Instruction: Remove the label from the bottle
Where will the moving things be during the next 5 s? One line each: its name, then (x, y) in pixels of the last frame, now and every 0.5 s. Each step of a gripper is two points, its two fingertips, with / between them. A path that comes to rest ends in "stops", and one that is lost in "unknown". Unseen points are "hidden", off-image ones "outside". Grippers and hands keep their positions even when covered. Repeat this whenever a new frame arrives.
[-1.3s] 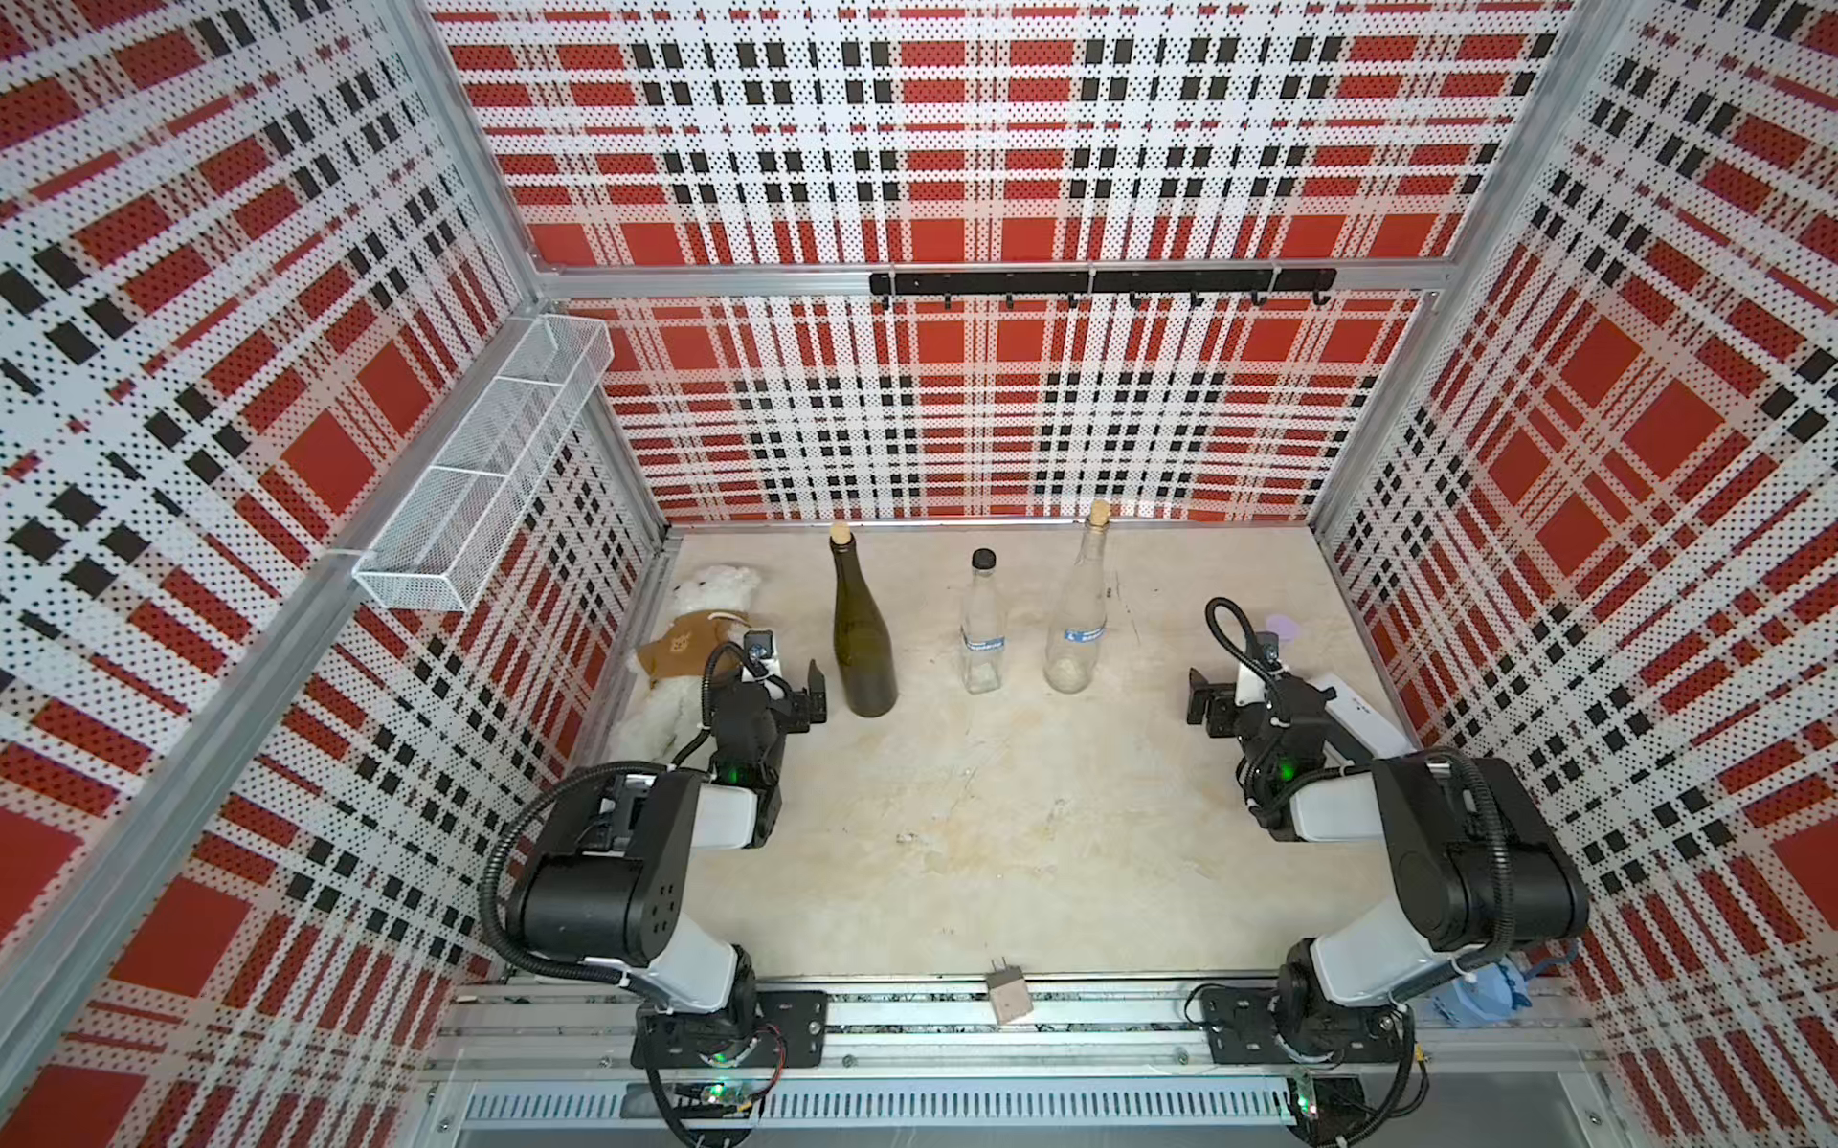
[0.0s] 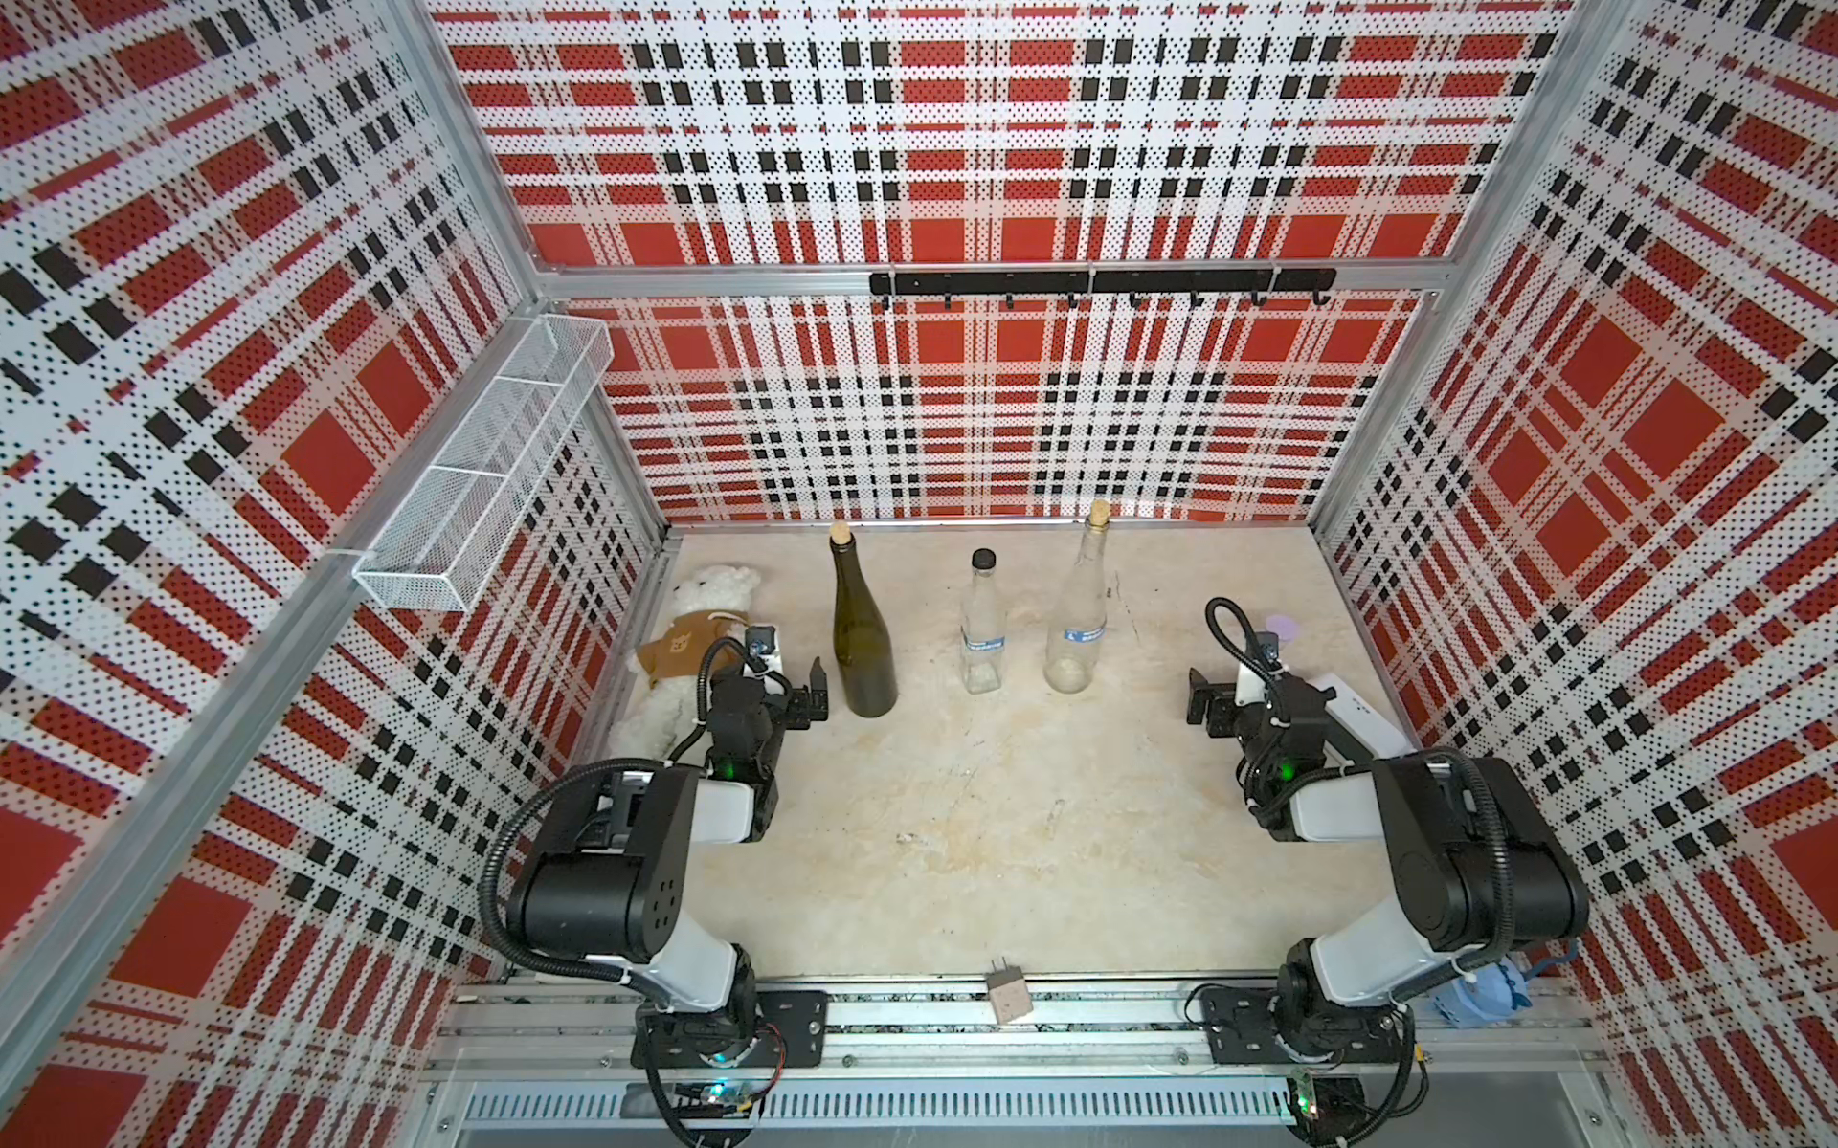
robot's left gripper: (748, 662)/(818, 663) (727, 651)/(802, 647) (664, 622)/(749, 595) (929, 590)/(1014, 618) (1057, 541)/(1123, 580) (1058, 546)/(1111, 575) (1071, 519)/(1120, 545) (1078, 523)/(1118, 546) stops
robot's right gripper: (1191, 671)/(1258, 669) (1191, 672)/(1258, 669) (1219, 582)/(1292, 583) (1196, 634)/(1260, 637) (1188, 696)/(1248, 699) (1188, 708)/(1236, 708) (1191, 715)/(1237, 715) stops

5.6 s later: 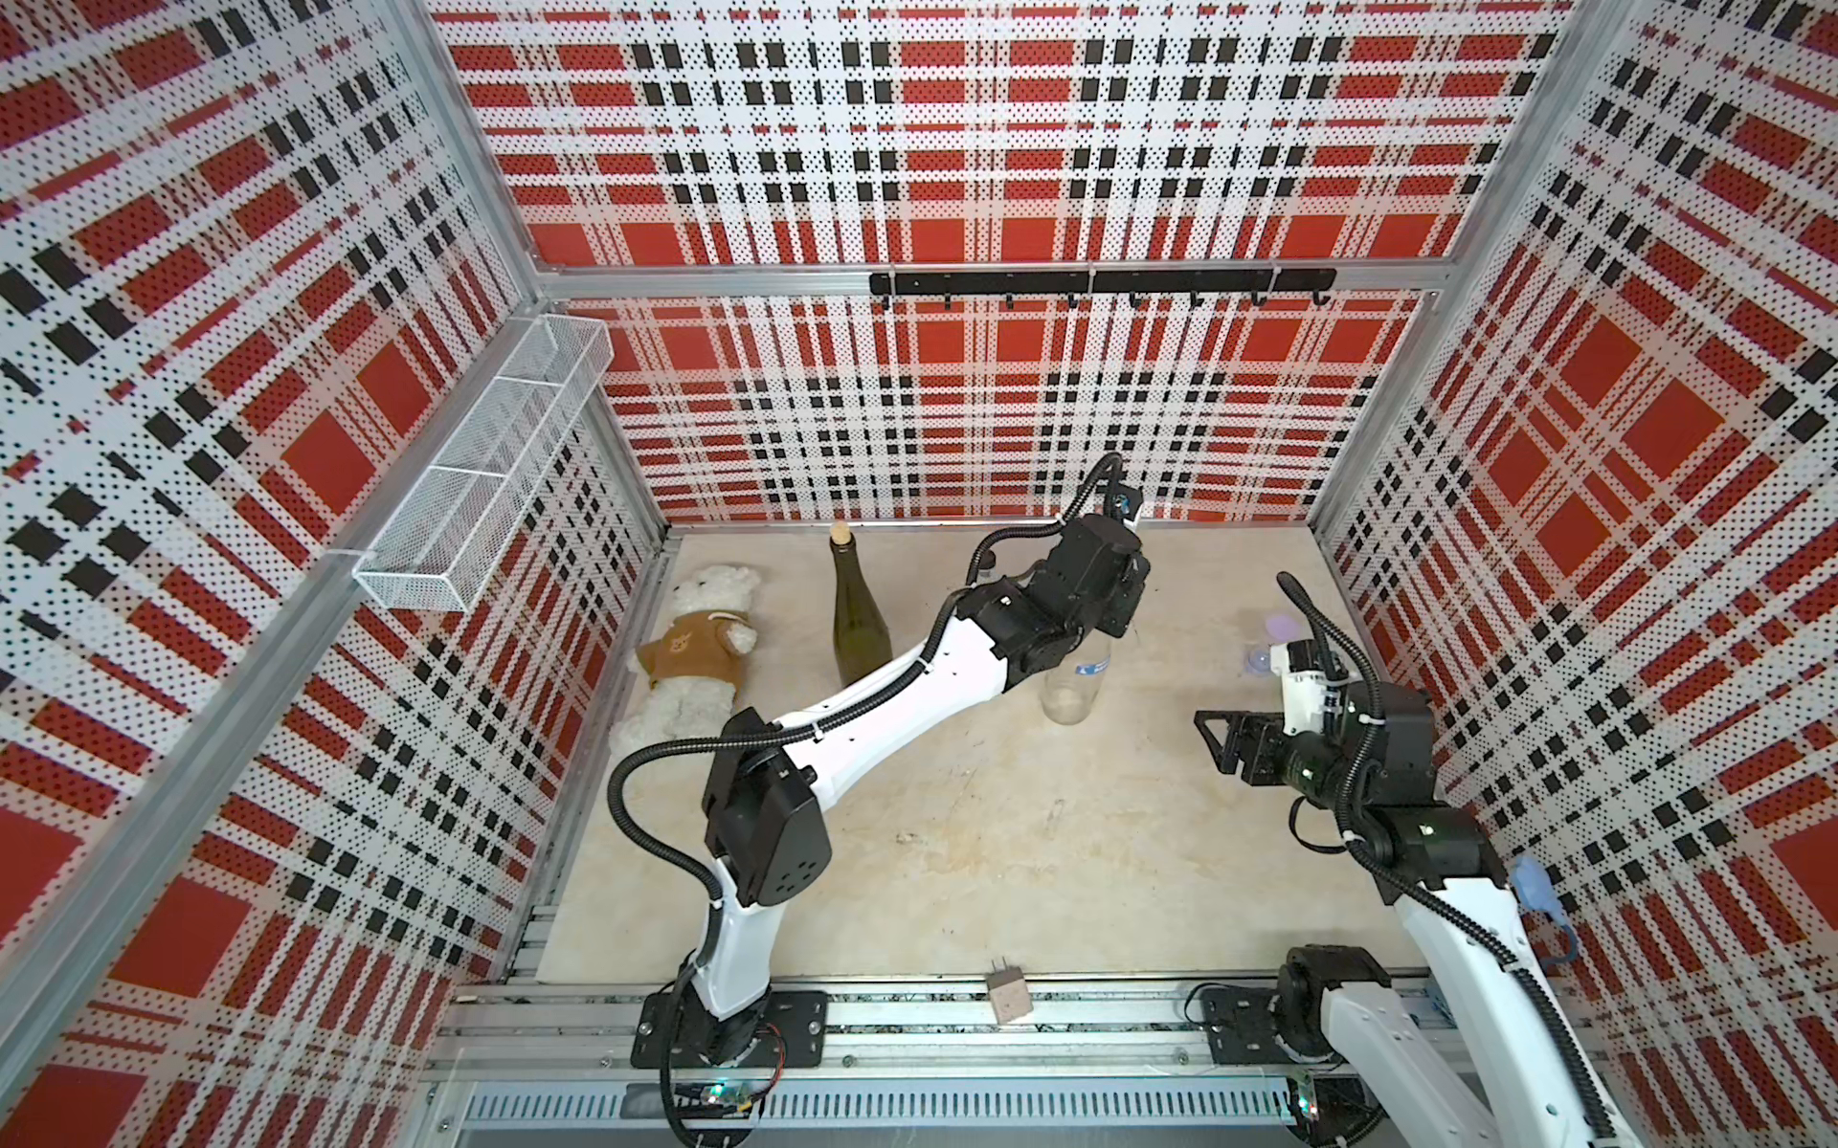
robot's left gripper: (1099, 563)/(1123, 573) (1092, 581)/(1125, 589) (1078, 589)/(1138, 604) (1074, 602)/(1149, 646) (1063, 586)/(1124, 633) (1088, 596)/(1137, 637) (1092, 575)/(1134, 608) (1100, 578)/(1136, 607) (1104, 581)/(1132, 604) (1106, 581)/(1128, 598) (1111, 600)/(1133, 616)
robot's right gripper: (1197, 716)/(1245, 718) (1200, 721)/(1247, 723) (1200, 723)/(1247, 725) (1197, 726)/(1251, 728) (1161, 734)/(1216, 729) (1162, 725)/(1215, 721) (1163, 724)/(1215, 721) (1167, 724)/(1219, 721) (1162, 729)/(1210, 725) (1148, 729)/(1189, 725) (1148, 724)/(1189, 719)

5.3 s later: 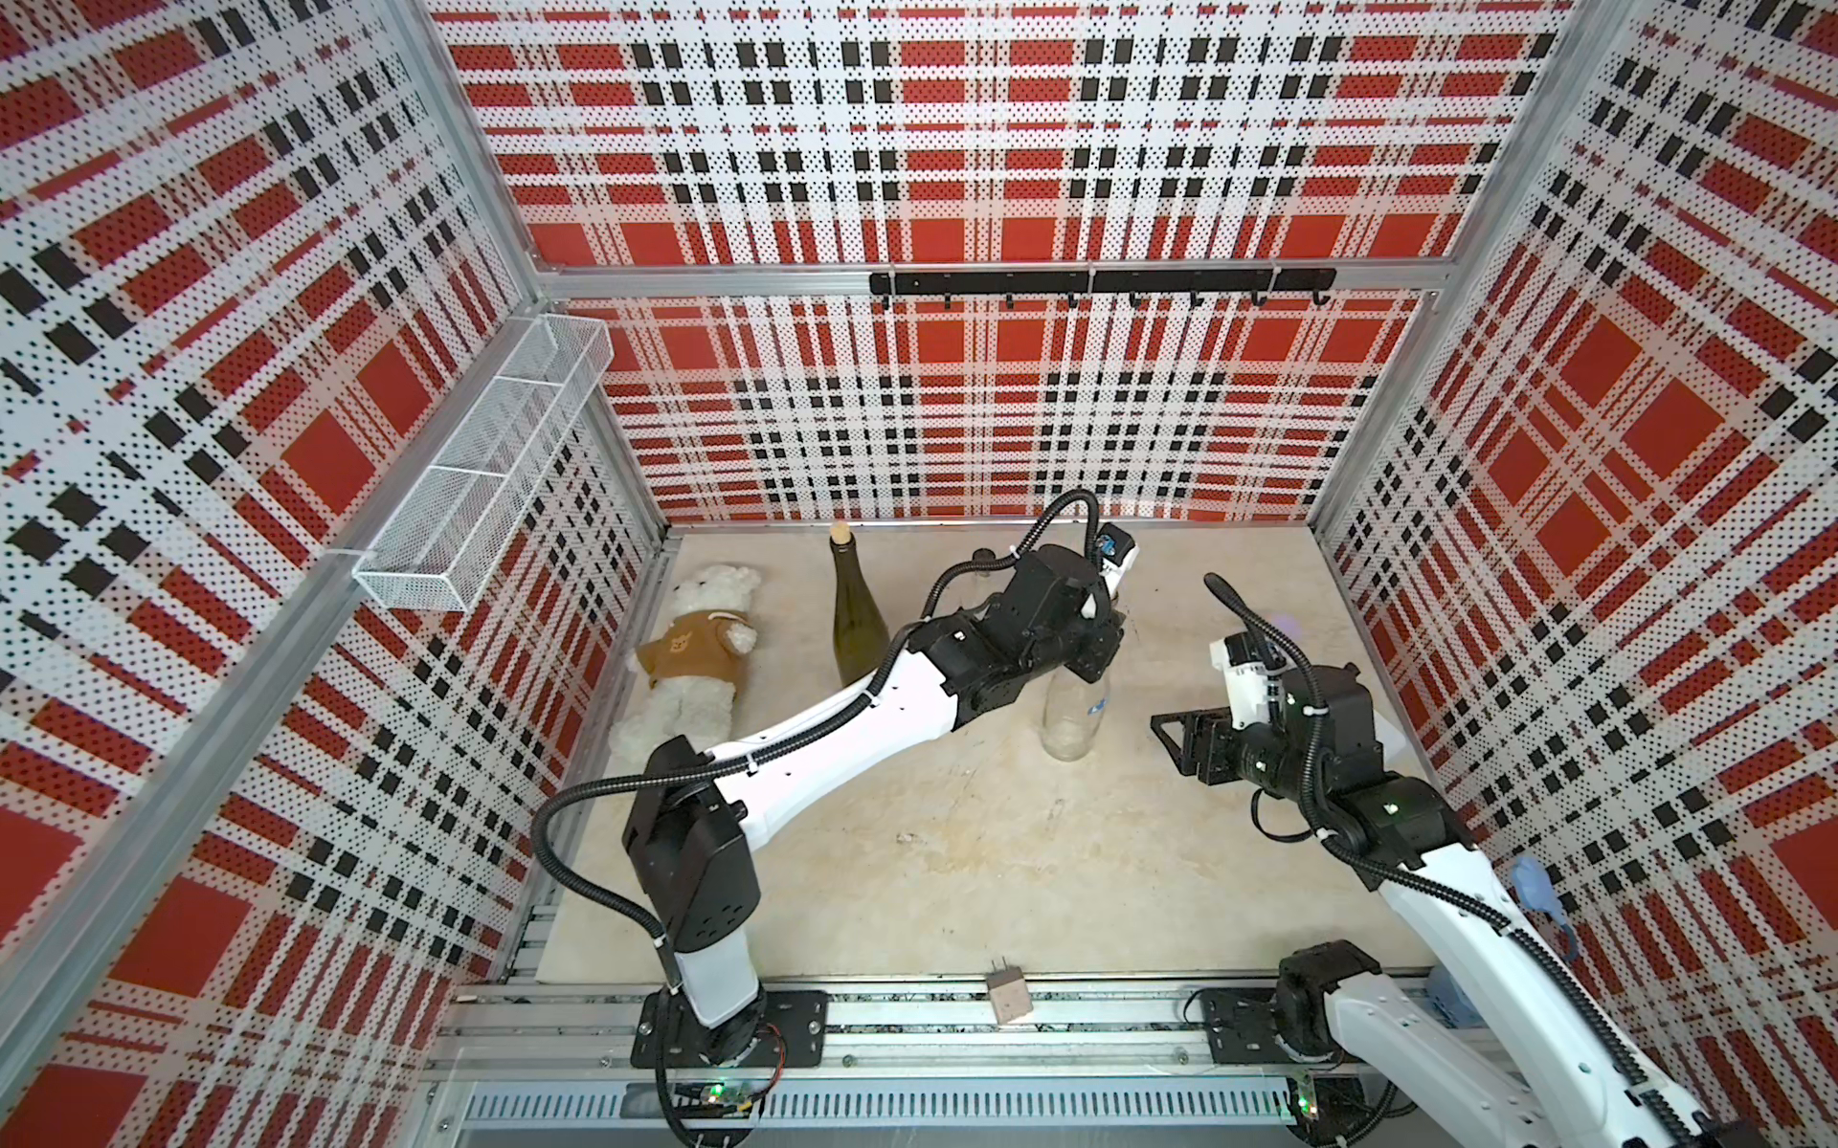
robot's right gripper: (1152, 722)/(1191, 717) (1126, 735)/(1159, 727) (1098, 736)/(1124, 729) (1082, 725)/(1103, 720) (1074, 717)/(1093, 714) (1072, 716)/(1089, 713) (1072, 713)/(1085, 711) (1072, 713)/(1081, 711) (1078, 712)/(1079, 712) (1084, 705)/(1086, 705) (1098, 706)/(1099, 706)

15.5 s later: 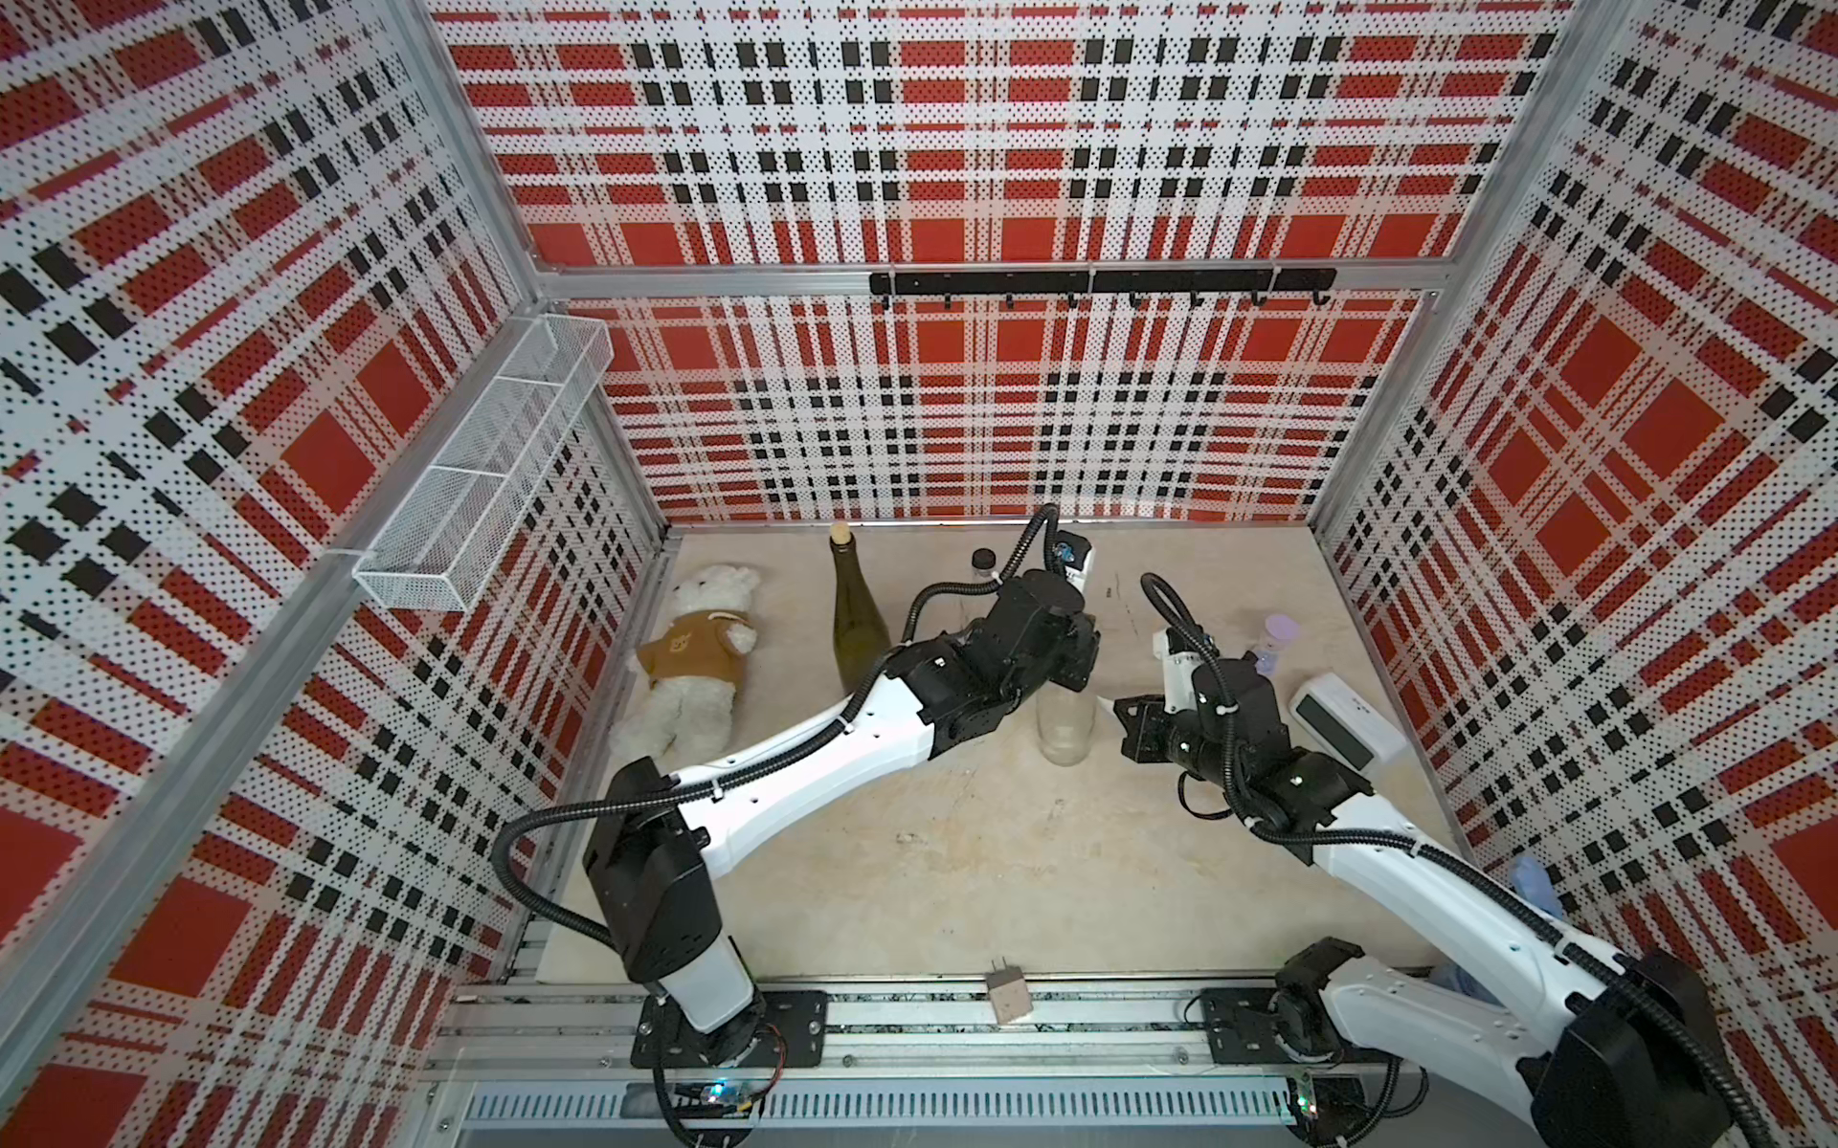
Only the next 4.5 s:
robot's left gripper: (1066, 613)/(1092, 622) (1075, 612)/(1100, 623) (1076, 612)/(1101, 623) (1076, 612)/(1101, 623) (1078, 611)/(1103, 622) (1078, 612)/(1103, 623) (1092, 619)/(1115, 633) (1100, 621)/(1121, 637) stops
robot's right gripper: (1116, 704)/(1117, 704) (1113, 706)/(1128, 707) (1095, 721)/(1124, 717) (1090, 712)/(1105, 709) (1092, 709)/(1105, 707) (1099, 706)/(1100, 705) (1119, 709)/(1120, 709) (1126, 718)/(1127, 718) (1139, 725)/(1139, 725) (1147, 729)/(1148, 729)

